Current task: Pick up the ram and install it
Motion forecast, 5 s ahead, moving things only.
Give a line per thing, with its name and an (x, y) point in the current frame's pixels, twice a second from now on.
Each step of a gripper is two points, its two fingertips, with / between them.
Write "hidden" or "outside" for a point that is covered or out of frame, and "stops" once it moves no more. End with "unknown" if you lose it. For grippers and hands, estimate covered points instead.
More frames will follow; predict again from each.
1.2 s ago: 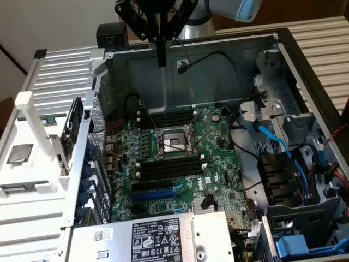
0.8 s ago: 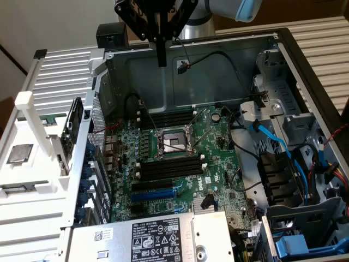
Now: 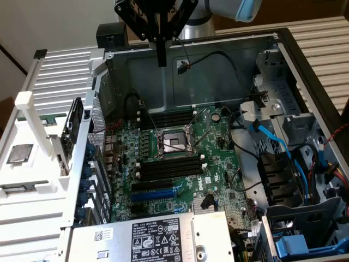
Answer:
black robot gripper: (160, 66)/(165, 65) (146, 69)/(151, 68) (129, 72)/(134, 72) (116, 75)/(120, 75) (101, 79)/(105, 78) (87, 81)/(92, 81) (74, 83)/(78, 83) (60, 86)/(64, 86) (46, 89)/(51, 88) (33, 91)/(37, 91) (19, 93)/(23, 93)

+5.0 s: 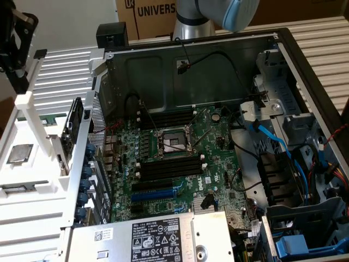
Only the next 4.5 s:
black robot gripper: (19, 93)/(23, 93) (5, 96)/(9, 95) outside outside outside outside outside outside outside outside

